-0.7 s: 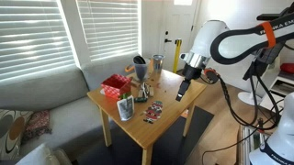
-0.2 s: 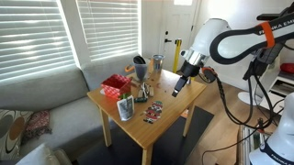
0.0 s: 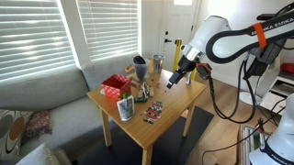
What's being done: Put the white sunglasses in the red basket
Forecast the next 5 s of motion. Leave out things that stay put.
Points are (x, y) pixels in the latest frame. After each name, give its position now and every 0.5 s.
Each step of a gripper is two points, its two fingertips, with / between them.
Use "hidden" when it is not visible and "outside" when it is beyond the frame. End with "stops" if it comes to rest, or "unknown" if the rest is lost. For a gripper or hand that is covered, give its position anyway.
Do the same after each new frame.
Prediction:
white sunglasses: (144, 90) (144, 90) (144, 90) (144, 90) (144, 90) (144, 91) (142, 85) (141, 73) (138, 69) (130, 74) (119, 80)
gripper: (175, 83)/(169, 87) (169, 77)/(160, 82) (163, 77)/(154, 81) (161, 81)/(148, 83) (155, 88)/(141, 90) (148, 94)/(138, 96) (145, 92)/(139, 92) (141, 72)/(134, 72) (141, 73)/(134, 73) (128, 70)/(122, 72) (122, 78)/(115, 80)

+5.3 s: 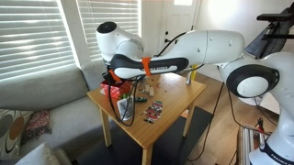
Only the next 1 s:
gripper: (121, 80)/(115, 82) (120, 80)/(113, 83) (118, 68)/(103, 74)

